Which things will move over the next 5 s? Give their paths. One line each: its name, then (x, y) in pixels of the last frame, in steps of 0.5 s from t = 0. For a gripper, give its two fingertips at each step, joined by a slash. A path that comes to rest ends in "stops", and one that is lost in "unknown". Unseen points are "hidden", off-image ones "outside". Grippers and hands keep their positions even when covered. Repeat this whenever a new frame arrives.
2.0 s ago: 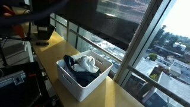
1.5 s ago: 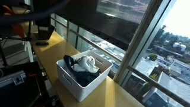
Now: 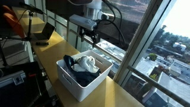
white cloth: (85, 64) (85, 65) (82, 69) (79, 62) (68, 41) (60, 30) (62, 37) (65, 44) (64, 53) (63, 60) (63, 60)
gripper: (93, 47)/(83, 42) (90, 63)/(82, 57) (83, 74)/(77, 69) (80, 61)/(78, 60) (72, 36)/(70, 35) (57, 25)/(55, 24) (63, 35)/(61, 34) (68, 36)/(62, 33) (80, 32)/(70, 27) (93, 49)/(82, 44) (95, 66)/(86, 61)

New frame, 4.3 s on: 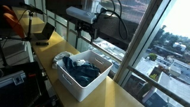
white plastic basket: (84, 75) (84, 75) (84, 75) (78, 73) (75, 72) stops
dark teal garment: (81, 72) (81, 72) (80, 73) (74, 70) (72, 68) (77, 55) (72, 28) (69, 34) (66, 40) (63, 46) (61, 53)
red and green plush toy: (83, 64) (83, 64) (82, 65) (75, 64) (74, 63) (77, 64) stops
lavender patterned shirt: (74, 69) (74, 69) (74, 70) (68, 67) (66, 65) stops
gripper: (91, 43)/(80, 38) (95, 60)/(85, 55) (93, 78)/(84, 72) (82, 78)/(76, 73) (77, 70)/(75, 69) (82, 47)/(80, 46) (75, 20)/(73, 20) (55, 20)/(53, 19) (65, 33)/(64, 33) (66, 44)/(65, 43) (65, 46)/(62, 44)

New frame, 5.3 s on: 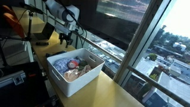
white plastic basket: (75, 72) (75, 72) (78, 74) (81, 76) stops
red and green plush toy: (77, 64) (77, 64) (79, 66) (82, 69) (83, 70) (83, 70) (83, 70) (83, 71) (82, 71) (81, 66) (78, 53)
lavender patterned shirt: (66, 65) (66, 65) (68, 67) (72, 69) stops
peach garment: (77, 74) (77, 74) (79, 76) (82, 79) stops
gripper: (66, 48)/(61, 44) (68, 52)/(66, 51) (72, 55)/(72, 55) (75, 56)/(75, 56) (79, 48)/(76, 47) (95, 51)/(85, 46) (92, 67)/(83, 61) (84, 80)/(76, 74) (81, 82)/(75, 76) (82, 75)/(80, 74) (82, 63)/(82, 63)

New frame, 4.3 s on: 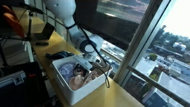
red and green plush toy: (82, 71) (79, 59) (76, 47) (71, 35) (60, 32) (60, 39) (64, 48) hidden hidden hidden hidden
gripper: (82, 79)/(78, 76) (82, 69)/(82, 69) (80, 54)/(79, 53) (69, 28)/(68, 28) (58, 27)/(58, 27) (59, 32)/(59, 32) (64, 36)/(63, 36) (68, 38)/(63, 35) (84, 47)/(75, 43) (82, 60)/(74, 55) (78, 69)/(70, 63)

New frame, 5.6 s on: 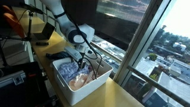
lavender patterned shirt: (73, 71) (74, 71) (74, 72) (74, 72) (73, 72) (73, 71) (75, 64) (80, 43) (77, 26) (71, 28) (67, 34)
gripper: (78, 71)/(71, 64) (78, 72)/(72, 65) (78, 71)/(72, 64) (76, 78)/(69, 69) (69, 78)/(65, 72) (69, 76)/(68, 74) (76, 57)/(75, 56) (81, 26)/(80, 26) outside (67, 4)/(66, 3) (69, 23)/(68, 22)

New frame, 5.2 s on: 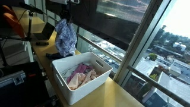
white plastic basket: (82, 77) (82, 77) (82, 77) (82, 77) (82, 77) (82, 77) (82, 78) (82, 78) (84, 81) stops
lavender patterned shirt: (66, 38) (62, 53) (62, 54) stops
peach garment: (83, 79) (83, 79) (83, 79) (83, 79) (82, 80) (82, 80) (82, 81) (83, 82) (84, 86) (83, 78) (84, 60)
bright pink garment: (80, 72) (80, 72) (80, 72) (80, 72) (79, 73) (79, 73) (79, 74) (80, 76) (81, 81) (82, 79) (83, 74)
light grey cloth: (71, 75) (71, 75) (71, 75) (71, 75) (71, 75) (71, 75) (71, 76) (72, 76) (74, 80) (75, 82) (75, 83)
gripper: (67, 27)/(66, 27) (67, 30)/(63, 28) (78, 28)/(70, 26) (90, 41)/(81, 38) (87, 61)/(77, 57) (92, 76)/(82, 73) (92, 84)/(81, 81) (91, 88)/(83, 86) (91, 91)/(89, 91) (87, 82)/(87, 82) (88, 56)/(88, 56)

